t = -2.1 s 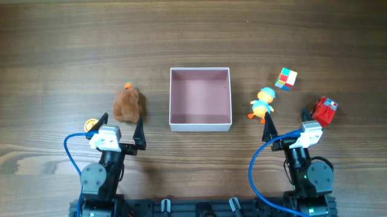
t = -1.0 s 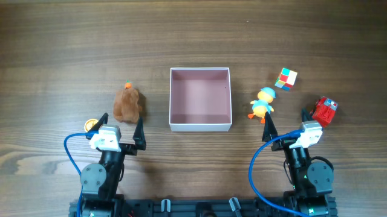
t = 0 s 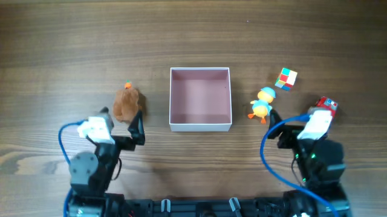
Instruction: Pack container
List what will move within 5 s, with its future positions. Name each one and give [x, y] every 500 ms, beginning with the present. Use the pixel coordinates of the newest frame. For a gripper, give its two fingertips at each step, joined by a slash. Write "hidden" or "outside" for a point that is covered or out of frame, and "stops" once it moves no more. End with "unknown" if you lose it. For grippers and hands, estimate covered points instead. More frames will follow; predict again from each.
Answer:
red toy truck: [324, 112] [324, 112] [324, 112] [324, 112] [324, 112] [315, 103] [274, 71] [222, 80] [216, 88] [219, 93] [219, 93]
robot's left gripper: [108, 107]/[140, 110] [109, 94]/[141, 92] [110, 96]/[142, 93] [110, 98]/[142, 95] stops
robot's right gripper: [274, 110]/[306, 111] [286, 95]/[323, 100] [324, 96]/[350, 117] [315, 102]/[337, 121] [318, 106]/[331, 117] [320, 108]/[328, 115] [255, 71]/[268, 72] [207, 86]/[219, 85] [206, 90]/[228, 88] [215, 84]/[216, 84] [205, 88]/[206, 88]

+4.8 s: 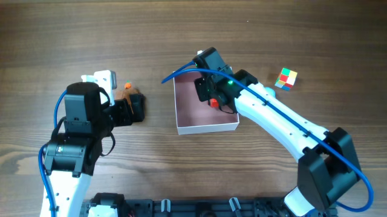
multicolored puzzle cube: [286, 79] [286, 79] [286, 79] [286, 79] [286, 79] [286, 79] [287, 77] [255, 74] [226, 73] hidden hidden
robot's right gripper: [206, 84]/[207, 83] [210, 86]/[210, 86] [209, 86]/[216, 84] [295, 61]/[330, 71] [278, 73]/[304, 82] [280, 75]/[296, 81] [282, 78]/[294, 83] [257, 57]/[273, 57] [203, 90]/[216, 86] [197, 91]/[210, 90] [191, 90]/[212, 87]

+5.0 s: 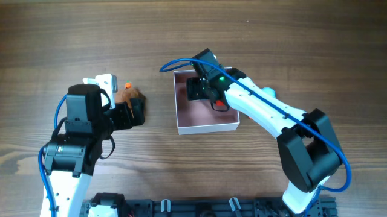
yellow toy duck with blue cap: [262, 105] [262, 105] [262, 105] [262, 105] [262, 105] [262, 105] [262, 105] [238, 91] [215, 78] [192, 89] [190, 95]
robot's left gripper: [111, 105]/[143, 102] [111, 105]/[143, 102] [111, 105]/[143, 102] [111, 105]/[143, 102] [111, 105]/[143, 102] [111, 105]/[143, 102] [111, 105]/[143, 102] [111, 105]/[143, 102] [79, 112]/[111, 100] [71, 117]/[102, 102] [71, 117]/[102, 102]
robot's right gripper: [191, 90]/[212, 87] [193, 87]/[193, 87] [185, 95]/[186, 95] [195, 87]/[195, 87] [191, 80]/[206, 76] [269, 75]/[298, 84] [248, 105]/[269, 112] [259, 106]/[261, 107] [218, 69]/[222, 69] [186, 92]/[192, 91] [176, 95]/[195, 92]

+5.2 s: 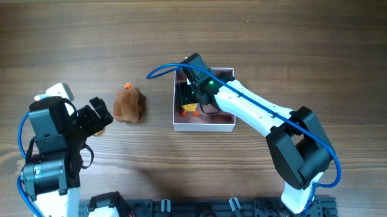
brown plush capybara: [127, 104] [127, 104] [127, 104] [127, 104] [127, 104] [127, 104] [127, 104] [132, 95] [151, 93] [190, 109] [203, 115]
robot's left gripper: [71, 117]/[102, 102] [72, 117]/[103, 102] [72, 117]/[103, 102] [72, 117]/[103, 102] [75, 118]/[106, 103] [98, 101]/[129, 92] [111, 110]/[138, 105] [123, 110]/[127, 109] [164, 82]/[169, 84] [193, 107]/[196, 112] [185, 88]/[202, 113]
robot's right gripper: [178, 95]/[195, 92] [189, 100]/[197, 98] [196, 113]/[199, 113] [193, 105]/[198, 104] [192, 103]/[199, 101] [284, 72]/[320, 81] [284, 78]/[318, 87] stops

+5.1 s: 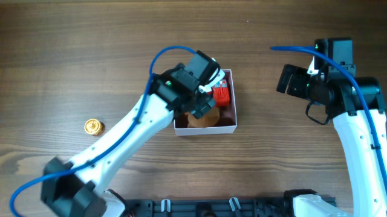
small round yellow toy: [93, 127] [93, 127] [93, 127] [93, 127] [92, 128] [92, 129] [92, 130] [112, 114] [140, 90] hidden hidden
robot's left gripper: [184, 76]/[204, 102] [189, 83]/[213, 107] [169, 94]/[197, 110] [62, 129]/[85, 106] [77, 136]/[98, 115] [80, 138]/[100, 119] [85, 134]/[96, 123] [96, 127]/[104, 120] [189, 85]/[199, 90] [213, 106]/[223, 114] [200, 91]/[225, 109]
robot's right gripper: [283, 78]/[317, 88] [283, 78]/[317, 88] [283, 79]/[317, 88] [283, 79]/[317, 88] [274, 83]/[306, 91] [273, 83]/[305, 91] [273, 83]/[305, 91] [274, 82]/[305, 90] [282, 80]/[312, 91] stops

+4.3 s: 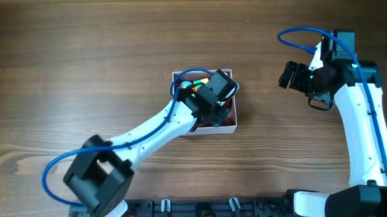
robot's left gripper: [214, 104]/[222, 112] [207, 100]/[229, 119] [139, 61]/[173, 63] [91, 87]/[124, 77] [95, 132]/[126, 126] [99, 148]/[130, 141] [99, 149]/[130, 142] [99, 149]/[130, 142] [88, 137]/[118, 127] [99, 116]/[130, 114] [104, 115]/[135, 115]
robot's right gripper: [282, 80]/[312, 91] [282, 80]/[312, 91] [269, 59]/[301, 64] [280, 69]/[315, 74] [280, 114]/[311, 118] [280, 117]/[312, 120] [271, 110]/[306, 105] [269, 113]/[302, 109] stops

